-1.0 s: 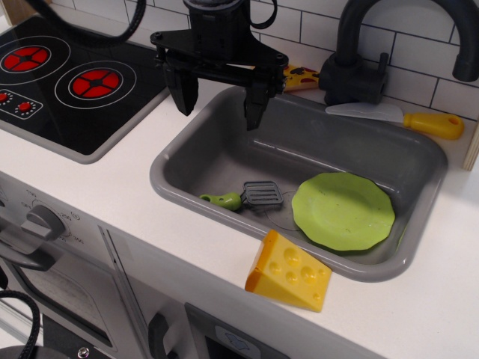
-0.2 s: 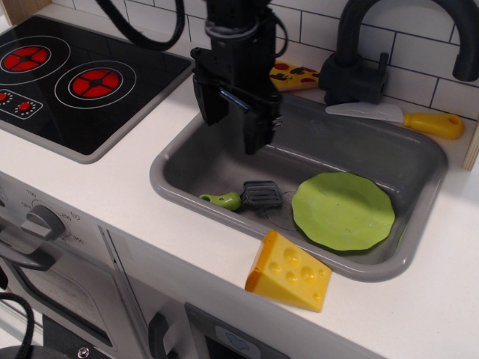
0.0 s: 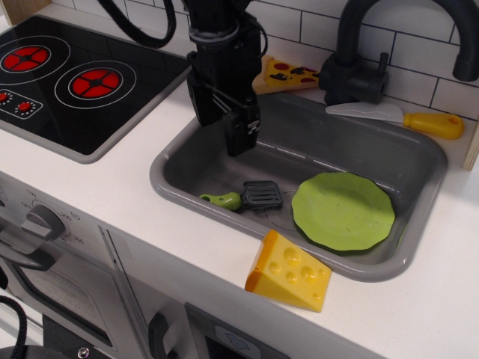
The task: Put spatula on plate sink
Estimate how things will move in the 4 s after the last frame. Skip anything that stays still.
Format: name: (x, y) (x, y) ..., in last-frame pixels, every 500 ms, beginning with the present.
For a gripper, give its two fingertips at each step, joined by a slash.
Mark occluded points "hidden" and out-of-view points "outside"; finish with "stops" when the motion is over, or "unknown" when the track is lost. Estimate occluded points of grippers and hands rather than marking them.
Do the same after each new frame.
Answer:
green-handled grey spatula: (242, 197) (242, 197) (242, 197) (241, 194) (245, 194) (235, 183) (263, 157) (314, 188) (344, 212)
black robot gripper: (207, 126)/(236, 156) (234, 151)/(249, 184) (223, 178)/(231, 212) (232, 185)/(237, 211) (239, 194)/(241, 209) (231, 185)/(235, 197) (253, 159)/(262, 171) (298, 185)/(315, 204) (320, 206)/(352, 240)

